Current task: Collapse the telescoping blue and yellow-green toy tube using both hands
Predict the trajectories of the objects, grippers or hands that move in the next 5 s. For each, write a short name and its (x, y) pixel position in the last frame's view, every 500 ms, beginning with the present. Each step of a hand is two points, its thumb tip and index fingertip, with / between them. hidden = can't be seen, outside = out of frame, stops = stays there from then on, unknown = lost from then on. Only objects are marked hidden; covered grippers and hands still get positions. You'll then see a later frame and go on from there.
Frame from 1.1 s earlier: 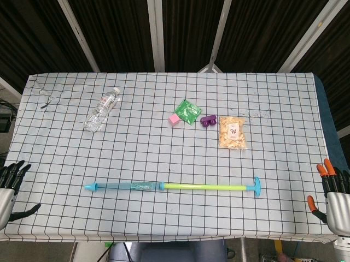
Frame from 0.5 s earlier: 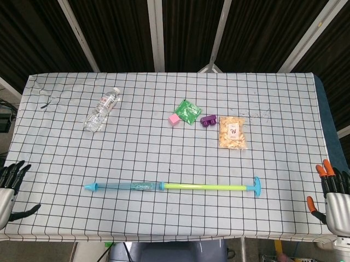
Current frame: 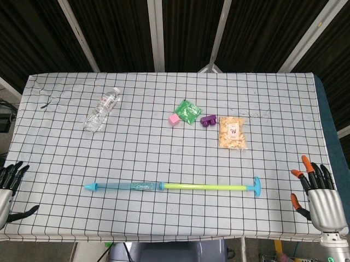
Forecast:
left robot hand: (38, 206)/(29, 166) (39, 206)/(30, 166) (40, 206)/(31, 166) (40, 206)/(31, 166) (40, 206)/(31, 166) (40, 206)/(31, 166) (46, 198)/(43, 164) (71, 189)/(69, 169) (95, 192)/(94, 175) (102, 191)/(101, 177) (105, 189)/(103, 180)
right robot hand: (293, 194)/(292, 171) (254, 192)/(251, 178) (240, 192)/(237, 180) (241, 192)/(239, 180) (244, 192)/(243, 182) (245, 192)/(245, 183) stops

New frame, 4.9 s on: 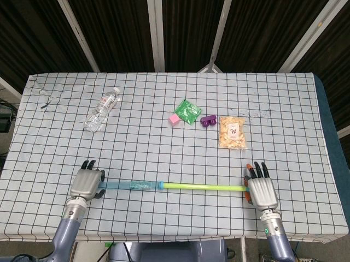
blue and yellow-green toy tube: (172, 186) (173, 183) (173, 180) (174, 180) (169, 180) (162, 178) stops
left robot hand: (104, 190)/(102, 181) (104, 185)/(103, 176) (105, 180)/(105, 171) (112, 181)/(112, 172) (115, 180)/(115, 171) (115, 178)/(115, 169) (115, 177)/(115, 169) (122, 178)/(121, 169) (126, 178)/(126, 169) (128, 179)/(128, 167) (126, 182)/(129, 158)
right robot hand: (246, 192)/(246, 185) (246, 191)/(246, 184) (244, 190)/(244, 182) (240, 188)/(240, 181) (228, 188)/(228, 181) (216, 187)/(216, 179) (210, 185)/(209, 177) (205, 184)/(203, 176) (202, 185)/(201, 177) (202, 185)/(200, 176) (205, 183)/(201, 165)

